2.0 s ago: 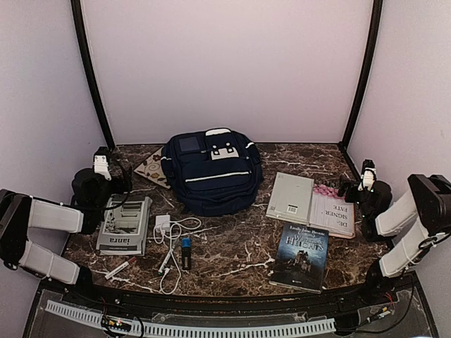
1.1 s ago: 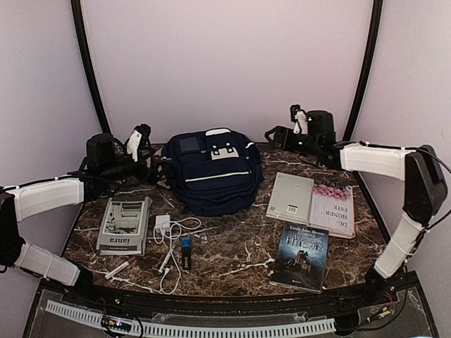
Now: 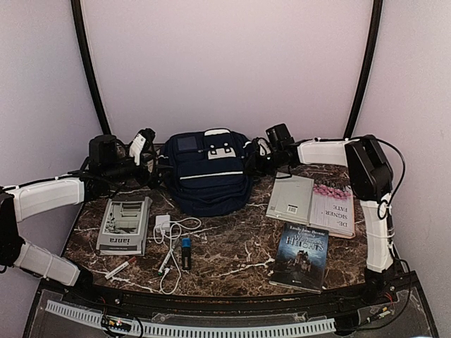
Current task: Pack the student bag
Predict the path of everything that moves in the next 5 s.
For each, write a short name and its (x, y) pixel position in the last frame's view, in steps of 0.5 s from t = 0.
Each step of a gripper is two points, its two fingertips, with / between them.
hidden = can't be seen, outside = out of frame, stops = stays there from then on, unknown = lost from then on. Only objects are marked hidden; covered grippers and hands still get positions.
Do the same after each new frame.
navy blue backpack: (209, 172) (222, 169) (254, 196) (258, 201) (253, 197) (241, 173) (235, 167) (237, 177) (221, 167) (216, 164) (216, 164)
robot's left gripper: (157, 155)/(173, 171) (163, 156)/(175, 177) (167, 163)/(179, 184) (169, 165)/(180, 187) (171, 166)/(181, 188) (165, 151)/(172, 179) (155, 117)/(165, 152) (184, 135)/(185, 157) (173, 147)/(175, 151) (167, 144)/(170, 147) (169, 147)/(171, 150)
robot's right gripper: (244, 171)/(244, 172) (255, 142)/(255, 142) (313, 177)/(324, 178) (303, 192)/(316, 194) (297, 186)/(298, 186) (261, 132)/(261, 131) (259, 144)/(260, 143) (267, 154)/(267, 153) (266, 118)/(277, 109) (225, 125)/(234, 122) (220, 127)/(231, 125)

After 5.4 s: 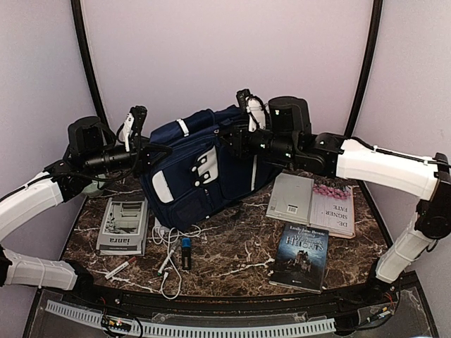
navy blue backpack: (216, 164) (216, 164) (216, 165) (217, 161) (220, 153) (222, 146) (220, 150) (213, 162) (205, 162) stops
robot's left gripper: (169, 147)/(171, 150) (169, 147)/(171, 151) (169, 147)/(171, 151) (169, 148)/(171, 152) (169, 150)/(171, 154) (169, 143)/(171, 147) (169, 163)/(174, 178) (150, 139)/(155, 173) (191, 108)/(203, 132) (208, 120)/(209, 122) (187, 125)/(188, 127)
robot's right gripper: (219, 136)/(227, 134) (212, 139)/(220, 137) (214, 141)/(217, 140) (231, 135)/(232, 135) (278, 140)/(278, 140) (283, 117)/(284, 117) (268, 108)/(268, 108) (257, 109)/(257, 109) (247, 108)/(248, 108) (247, 109)/(247, 108) (279, 124)/(279, 124)

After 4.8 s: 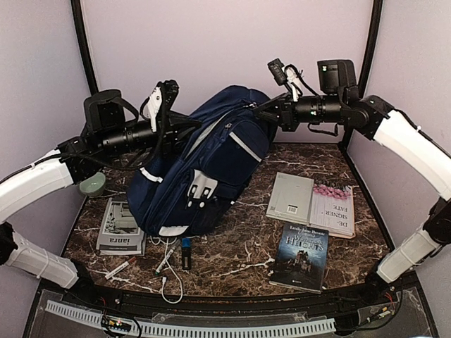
navy blue backpack: (202, 163) (208, 160) (220, 148) (229, 147) (237, 151) (241, 152) (233, 155) (230, 159) (231, 162) (236, 169) (234, 168)
robot's left gripper: (198, 121)/(199, 123) (181, 131)/(182, 133) (179, 127)/(182, 132) (177, 136)/(192, 166) (203, 109)/(217, 130) (207, 121)/(208, 123) (191, 128)/(193, 131) (186, 127)/(187, 130) (188, 129)/(189, 132) (186, 138)/(187, 141) (184, 133)/(185, 136)
robot's right gripper: (258, 111)/(258, 110) (286, 138)/(286, 138) (278, 83)/(278, 83) (260, 107)/(260, 106) (260, 109)/(260, 109) (272, 109)/(272, 108) (312, 126)/(312, 126) (315, 147)/(316, 147) (308, 167)/(308, 167) (304, 156)/(304, 152) (311, 181)/(308, 171)

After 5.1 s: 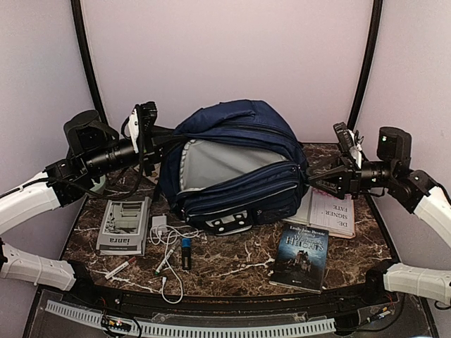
navy blue backpack: (233, 168) (233, 167) (232, 168) (231, 166) (224, 163) (224, 164) (224, 166) (225, 167) (225, 168) (223, 168) (218, 172)
robot's left gripper: (184, 132)/(185, 136) (184, 133)/(186, 137) (185, 134)/(186, 137) (182, 131)/(184, 135) (175, 129)/(177, 132) (176, 130)/(178, 133) (178, 131)/(180, 134) (179, 131)/(181, 135) (181, 134)/(183, 137) (178, 133)/(180, 137) (169, 133)/(171, 136)
robot's right gripper: (310, 182)/(307, 172) (303, 176)/(305, 166) (300, 175)/(302, 168) (303, 170)/(303, 170) (303, 188)/(303, 187) (302, 173)/(305, 164) (293, 165)/(295, 159) (291, 172)/(293, 165) (285, 177)/(285, 173) (293, 180)/(293, 179) (295, 191)/(295, 189)

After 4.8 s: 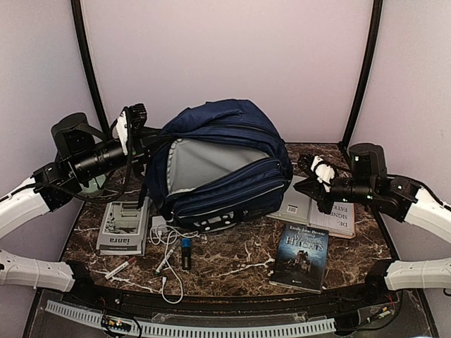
navy blue backpack: (218, 166) (218, 178) (219, 186) (219, 186) (218, 186) (218, 187) (218, 186) (217, 183) stops
robot's left gripper: (170, 131)/(172, 135) (170, 143)/(171, 147) (169, 147)/(170, 151) (168, 147)/(169, 151) (168, 147)/(169, 151) (168, 148)/(169, 152) (168, 147)/(169, 152) (165, 143)/(166, 147) stops
robot's right gripper: (296, 187)/(296, 187) (291, 186)/(294, 177) (297, 207)/(296, 192) (281, 218)/(282, 204) (279, 216)/(279, 208) (282, 217)/(282, 209) (279, 213)/(279, 213) (285, 216)/(285, 215) (279, 217)/(281, 207) (277, 210)/(278, 206) (279, 207)/(280, 205)

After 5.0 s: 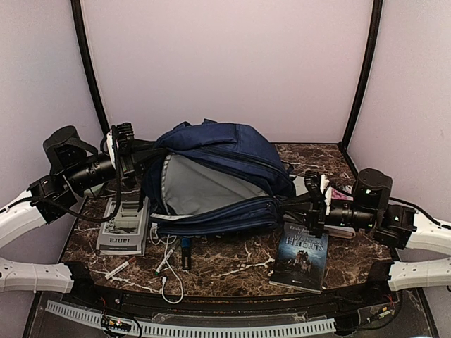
navy blue backpack: (216, 181) (216, 180) (215, 177) (215, 171) (216, 164) (218, 161) (218, 162) (226, 147) (238, 150) (231, 171) (227, 189)
robot's left gripper: (165, 143)/(167, 147) (165, 143)/(167, 147) (163, 138)/(164, 142) (166, 137)/(168, 141) (169, 123)/(171, 126) (171, 122)/(174, 124) (168, 121)/(171, 124) (163, 126)/(170, 130) (120, 97)/(140, 119) (189, 99)/(204, 123) (198, 121)/(205, 142)
robot's right gripper: (279, 207)/(280, 205) (276, 206)/(276, 205) (283, 202)/(284, 201) (293, 201)/(294, 200) (297, 164)/(307, 143) (240, 205)/(245, 170) (263, 164)/(264, 162) (270, 102)/(270, 100) (273, 105)/(272, 103) (247, 149)/(246, 146) (247, 162)/(246, 159)

